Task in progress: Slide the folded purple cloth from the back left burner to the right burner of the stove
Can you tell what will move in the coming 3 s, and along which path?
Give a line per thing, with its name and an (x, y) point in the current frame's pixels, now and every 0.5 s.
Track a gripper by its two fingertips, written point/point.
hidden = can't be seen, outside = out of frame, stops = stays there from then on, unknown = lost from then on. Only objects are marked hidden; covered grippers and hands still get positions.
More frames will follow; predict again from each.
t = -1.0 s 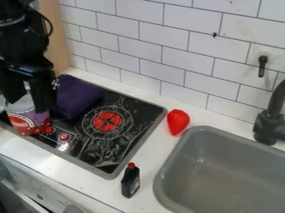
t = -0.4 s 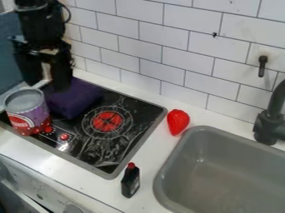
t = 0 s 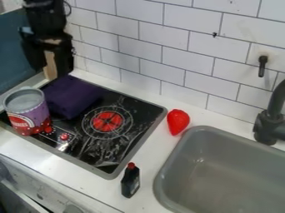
folded purple cloth: (71, 96) (71, 96) (72, 96) (76, 96) (100, 104) (116, 112) (125, 119)
black robot gripper: (38, 71)/(63, 77) (42, 84)/(65, 87) (46, 91)/(68, 94) (50, 91)/(73, 95) (77, 99)/(99, 104) (91, 106)/(114, 109) (98, 113)/(122, 116)

